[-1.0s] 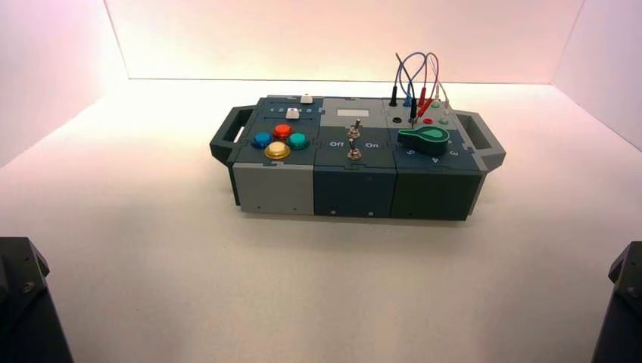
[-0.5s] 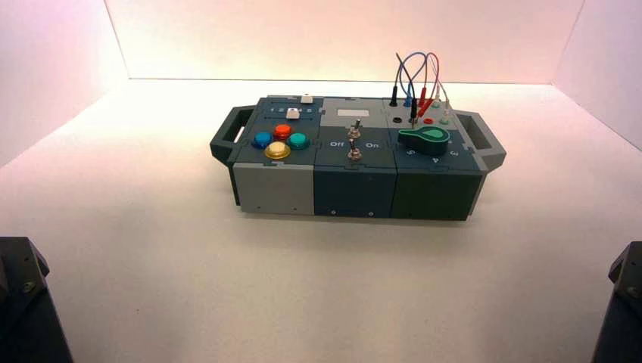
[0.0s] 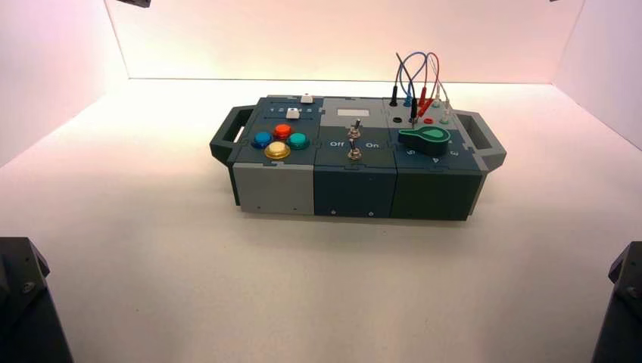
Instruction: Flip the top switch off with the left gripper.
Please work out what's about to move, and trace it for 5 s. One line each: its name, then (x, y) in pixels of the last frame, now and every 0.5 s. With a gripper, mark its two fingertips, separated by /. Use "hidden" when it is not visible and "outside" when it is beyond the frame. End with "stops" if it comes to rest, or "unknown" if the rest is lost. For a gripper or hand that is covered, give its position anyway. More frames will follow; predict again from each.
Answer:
robot's left gripper: (130, 4)/(131, 4) outside outside outside (237, 7)/(237, 7) (251, 31)/(251, 31) (268, 47)/(268, 47) (289, 62)/(289, 62) (344, 79)/(344, 79) (380, 91)/(380, 92) (378, 112)/(378, 112)
robot's right gripper: outside outside outside outside (500, 69)/(500, 69) (494, 112)/(495, 112) (475, 127)/(476, 127) (473, 140)/(473, 140) stops

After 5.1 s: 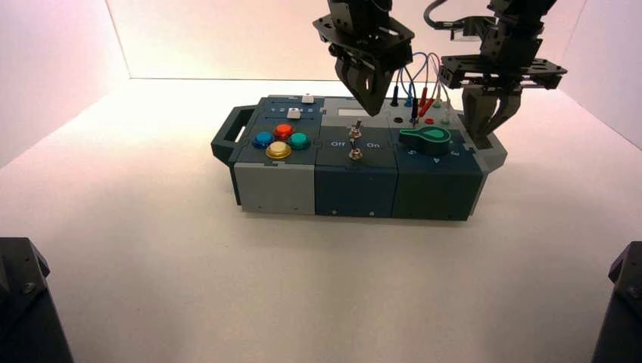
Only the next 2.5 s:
robot's left gripper: (378, 115)/(378, 115) (375, 120)/(376, 120) (365, 127)/(365, 128) (360, 127)/(360, 127) (326, 132)/(326, 132) (327, 66)/(327, 67)

